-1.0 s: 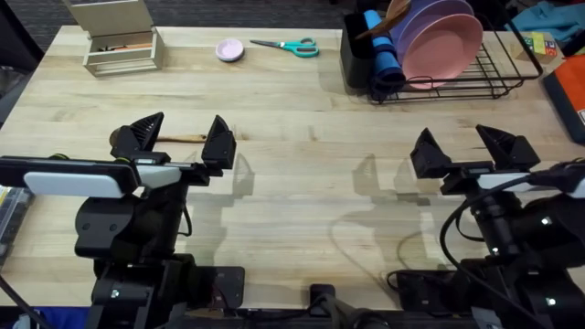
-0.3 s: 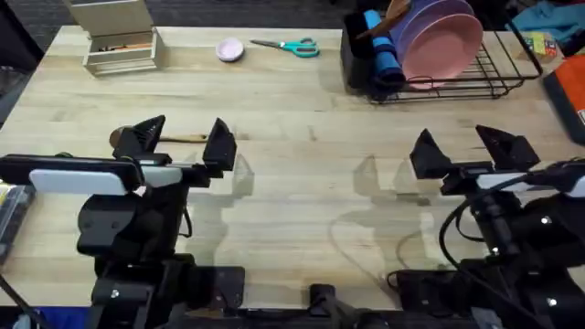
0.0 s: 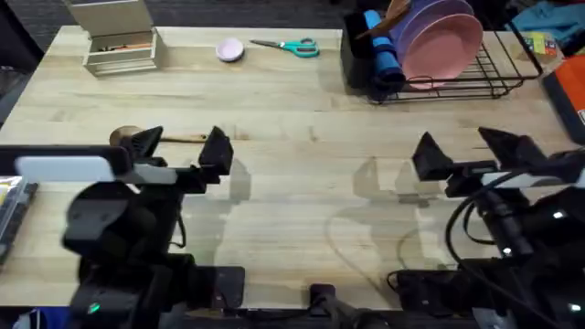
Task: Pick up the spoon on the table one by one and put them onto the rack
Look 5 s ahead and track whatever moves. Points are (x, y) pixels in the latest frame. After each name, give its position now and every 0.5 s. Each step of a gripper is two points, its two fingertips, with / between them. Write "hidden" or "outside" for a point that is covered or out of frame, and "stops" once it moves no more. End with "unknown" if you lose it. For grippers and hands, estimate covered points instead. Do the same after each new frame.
robot's left gripper: (161, 127)/(211, 126) (105, 89)/(173, 83) (98, 47)/(171, 46) (127, 65)/(189, 65) (126, 88)/(175, 60) (113, 103)/(146, 59) (134, 133)/(157, 93) (154, 147)/(174, 116) (163, 149)/(179, 125) (166, 148)/(178, 128) (168, 137)/(168, 136)
robot's right gripper: (431, 130)/(483, 127) (460, 76)/(525, 67) (474, 30)/(543, 19) (470, 28)/(537, 18) (470, 28)/(537, 17) (470, 28)/(537, 18) (470, 28)/(537, 17) (470, 28)/(537, 17) (470, 27)/(537, 17) (470, 27)/(538, 17) (460, 34)/(524, 25)

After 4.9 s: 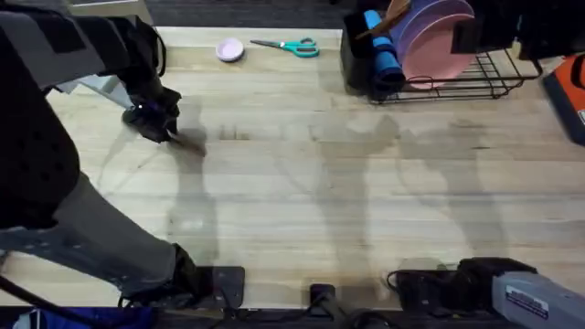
wooden spoon: (161, 131) (160, 136) (173, 136) (200, 110) (259, 71) (308, 13) hidden hidden hidden hidden hidden
robot's left gripper: (168, 137)/(168, 136) (167, 137)/(167, 137) (178, 157)/(178, 157) (203, 113)/(203, 113) (259, 61)/(259, 60) outside outside outside (360, 20)/(360, 20) (361, 34)/(363, 33) (350, 40)/(375, 36)
robot's right gripper: (462, 33)/(526, 23) (464, 19)/(530, 9) outside outside outside outside outside outside outside stops

